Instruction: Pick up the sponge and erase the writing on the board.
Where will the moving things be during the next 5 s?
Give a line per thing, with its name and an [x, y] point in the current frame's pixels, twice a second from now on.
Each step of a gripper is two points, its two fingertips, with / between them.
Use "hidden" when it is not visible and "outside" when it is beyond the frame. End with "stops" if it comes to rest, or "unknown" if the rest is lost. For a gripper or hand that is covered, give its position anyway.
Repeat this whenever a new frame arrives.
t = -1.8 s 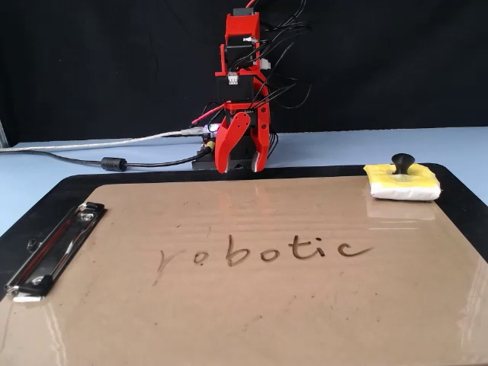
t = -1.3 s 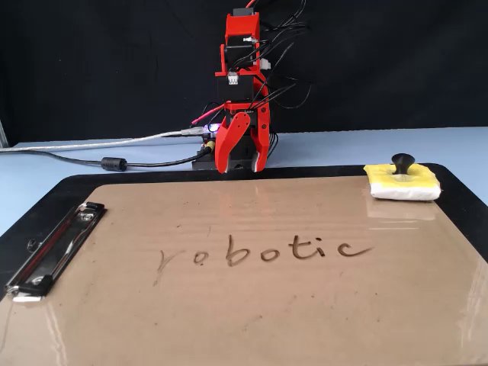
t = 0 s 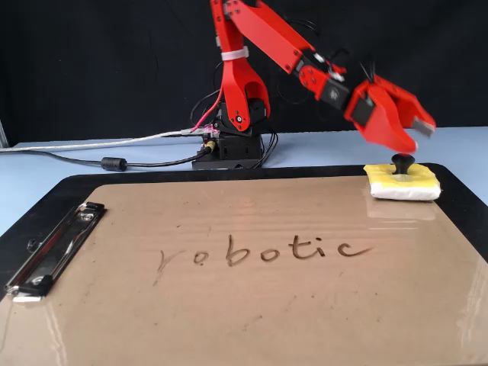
yellow and white sponge with black knob: [403, 180] [403, 181] [404, 181] [403, 181] [395, 178] [389, 195] [290, 216] [191, 236] [181, 232] [171, 227] [180, 225]
red robot gripper: [415, 151]/[433, 133] [409, 174]/[426, 155] [411, 184]/[424, 170] [409, 181]/[417, 168] [400, 178]/[406, 165] [393, 195]/[403, 184] [284, 213]/[305, 211] [175, 232]/[206, 238] [165, 225]/[195, 232] [155, 218]/[184, 225] [163, 218]/[189, 224]

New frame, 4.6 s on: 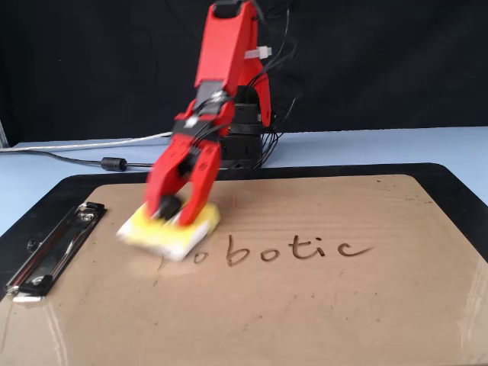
yellow and white sponge with black knob: [169, 226] [183, 224] [198, 223] [174, 237] [168, 221] [181, 224] [205, 225] [227, 223] [242, 222] [252, 222] [266, 226]
red robot gripper: [152, 217]/[181, 224] [165, 219]/[191, 225] [178, 221]/[201, 225] [150, 236]/[174, 240] [142, 223]/[161, 228] [159, 225]/[178, 230] [184, 228]/[204, 231] [210, 226]/[230, 228] [228, 225]/[247, 226] [240, 226]/[259, 226] [256, 230]/[277, 229]

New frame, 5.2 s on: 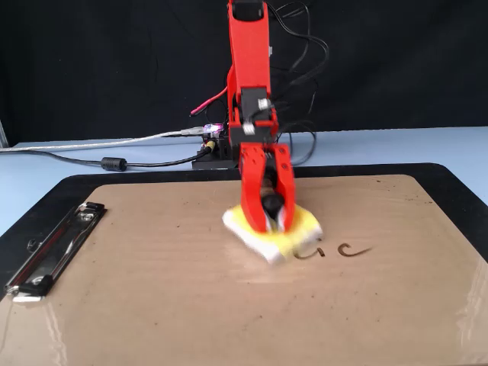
yellow and white sponge with black knob: [272, 229] [292, 251] [298, 235] [301, 220] [304, 209] [315, 210] [332, 219] [349, 222] [397, 194] [379, 172] [399, 179]
red robot gripper: [262, 232]/[284, 231] [285, 254]/[306, 252] [294, 237]/[314, 234] [299, 223]/[318, 220] [305, 215]/[323, 211] [318, 214]/[335, 209] [336, 222]/[354, 216] [354, 224]/[373, 218] [410, 201]/[424, 191] [390, 181]/[401, 169] [413, 187]/[424, 175]

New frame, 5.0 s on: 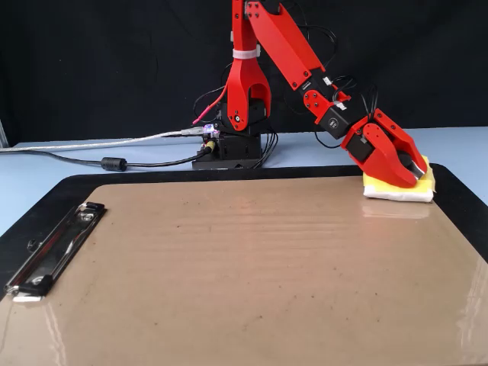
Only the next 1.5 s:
red robot gripper: [413, 187]/[424, 175] [408, 190]/[425, 173] [390, 175]/[418, 153] [289, 165]/[332, 147]

